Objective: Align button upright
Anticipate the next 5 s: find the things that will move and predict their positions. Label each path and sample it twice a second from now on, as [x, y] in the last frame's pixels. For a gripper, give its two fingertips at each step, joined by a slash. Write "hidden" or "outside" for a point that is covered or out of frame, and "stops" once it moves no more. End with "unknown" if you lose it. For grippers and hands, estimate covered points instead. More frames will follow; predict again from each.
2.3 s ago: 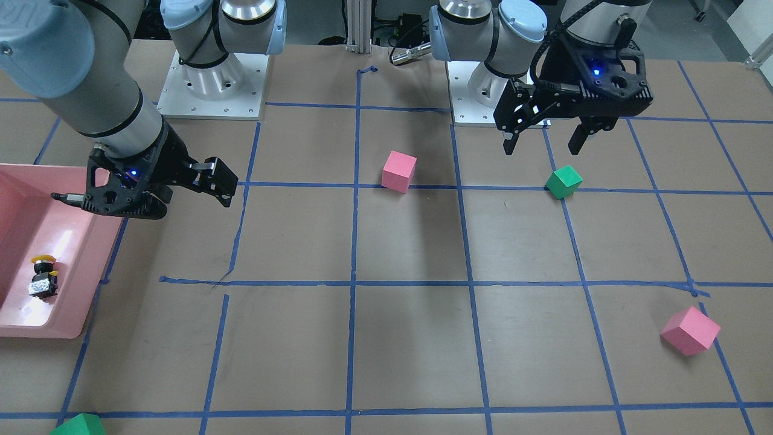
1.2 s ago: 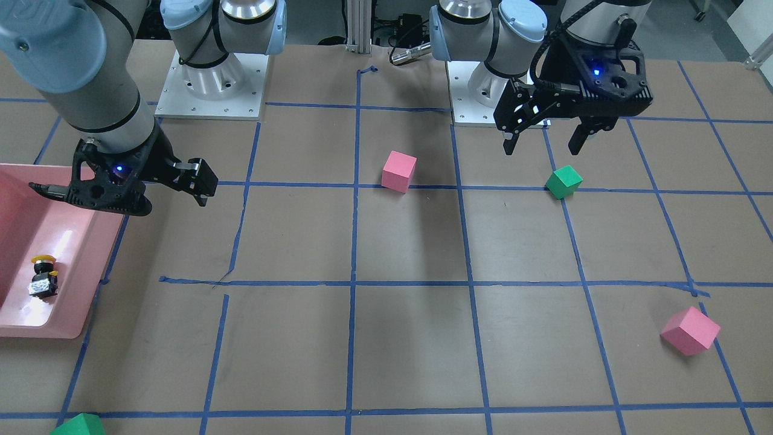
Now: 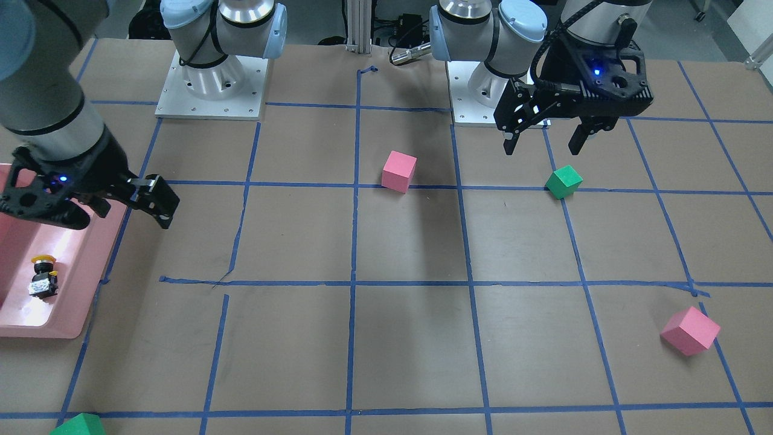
robot's right gripper: [166, 223]/[109, 213] [116, 225]/[56, 215] [51, 235]/outside [38, 249]/outside [46, 256]/outside [61, 263]/[16, 253] [71, 265]/[28, 256] [79, 263]/[38, 254] [70, 260]/[52, 256] [31, 252]/[31, 252] [2, 248]/[2, 248]

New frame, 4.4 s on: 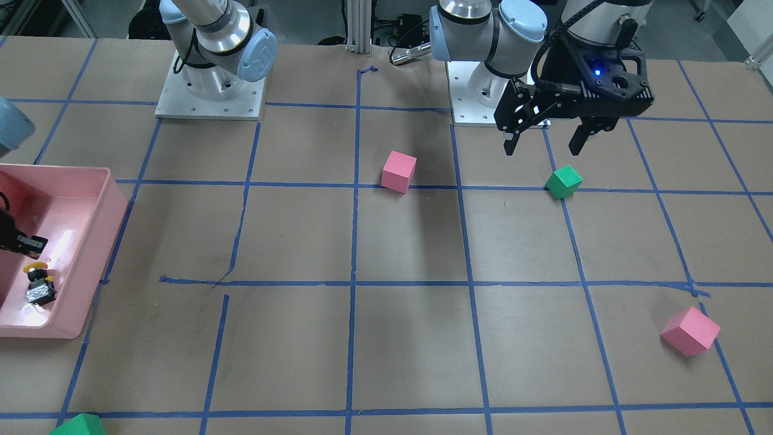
robot's right gripper: [38, 254]/[38, 254] [4, 248]/[4, 248] [12, 249]/[3, 248] [60, 242]/[17, 237] [78, 232]/[33, 228] [68, 230]/[22, 228] [41, 263]/outside [42, 280]/outside [45, 280]/outside [46, 280]/outside [46, 280]/outside

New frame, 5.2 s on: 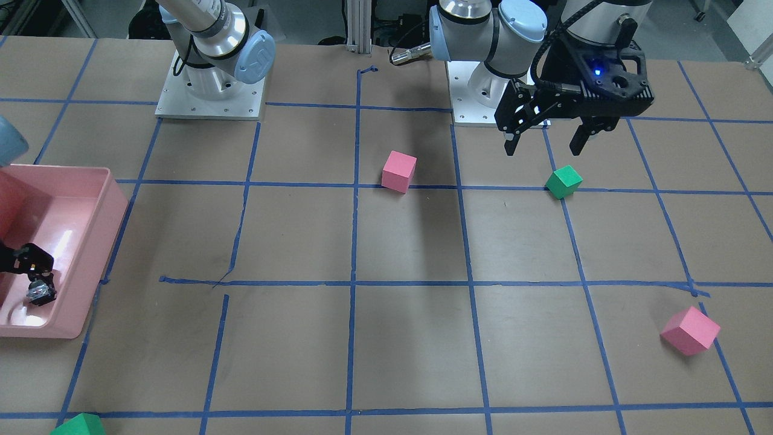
yellow-capped black push button: [40, 284] [40, 284] [29, 285] [18, 282] [8, 278] [80, 294] [207, 323] [321, 347] [342, 335] [362, 324] [364, 323]
robot's left gripper: [575, 146]/[512, 150] [575, 146]/[512, 150] [575, 146]/[512, 150] [575, 146]/[512, 150] [575, 146]/[512, 150] [576, 145]/[513, 150] [577, 145]/[513, 150] [578, 147]/[514, 151] [578, 147]/[513, 151] [584, 144]/[519, 150] [595, 164]/[527, 171]
robot's right gripper: [49, 280]/outside [56, 281]/[7, 288] [43, 282]/[21, 284] [26, 269]/[3, 270] [6, 266]/outside [79, 284]/[54, 284] [231, 310]/[207, 308] [337, 338]/[316, 335] [374, 341]/[354, 339] [374, 319]/[341, 316] [345, 296]/[297, 290]

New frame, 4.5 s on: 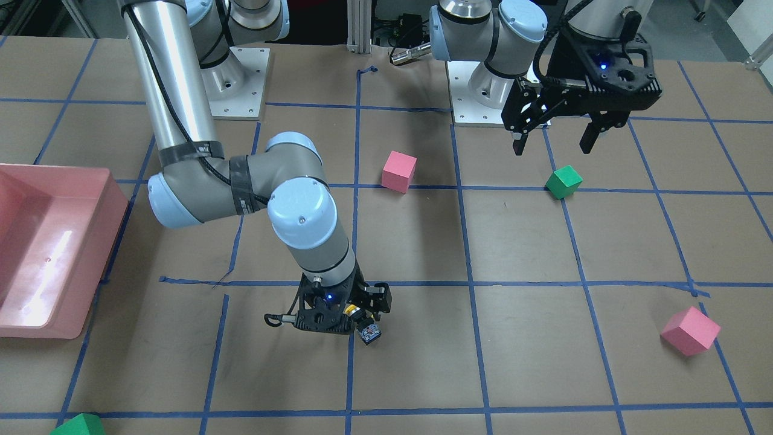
yellow-capped black push button: [364, 323] [364, 323] [364, 323] [364, 323] [364, 323] [364, 323] [364, 323] [364, 323] [362, 320] [358, 311] [353, 302]
robot's left gripper: [586, 144]/[520, 150] [595, 167]/[527, 173] [570, 212]/[507, 218] [494, 237]/[442, 250] [430, 254]/[386, 274] [393, 276]/[354, 299] [392, 288]/[355, 312] [389, 290]/[355, 311] [382, 296]/[360, 310] [365, 299]/[349, 307] [368, 285]/[353, 295]
robot's right gripper: [374, 316]/[339, 313] [338, 295]/[290, 289] [262, 238]/[204, 241] [231, 214]/[172, 220] [205, 205]/[145, 210] [196, 200]/[135, 208] [198, 201]/[138, 210] [199, 201]/[138, 210] [195, 201]/[133, 211] stops

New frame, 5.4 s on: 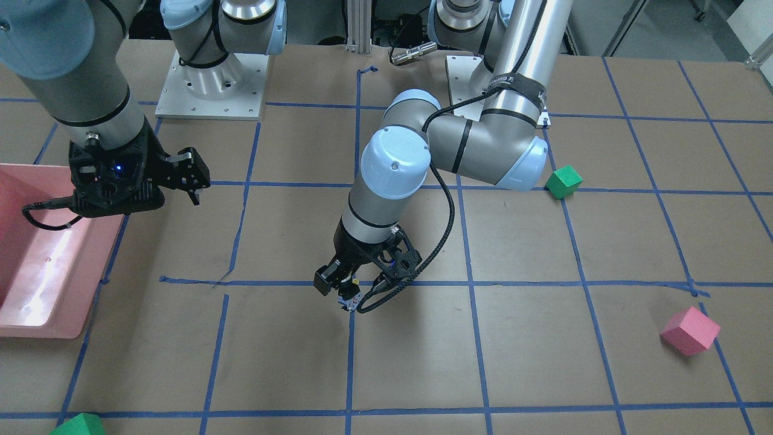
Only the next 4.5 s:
yellow-capped black push button: [350, 295] [348, 286] [345, 277] stops
robot's left gripper: [356, 269]/[343, 281] [352, 256]/[341, 269] [359, 250]/[348, 263] [361, 244]/[343, 266] [383, 247]/[353, 281] [425, 232]/[381, 262] [486, 193]/[423, 197] [541, 150]/[476, 146] [566, 140]/[500, 138] [578, 144]/[511, 143]

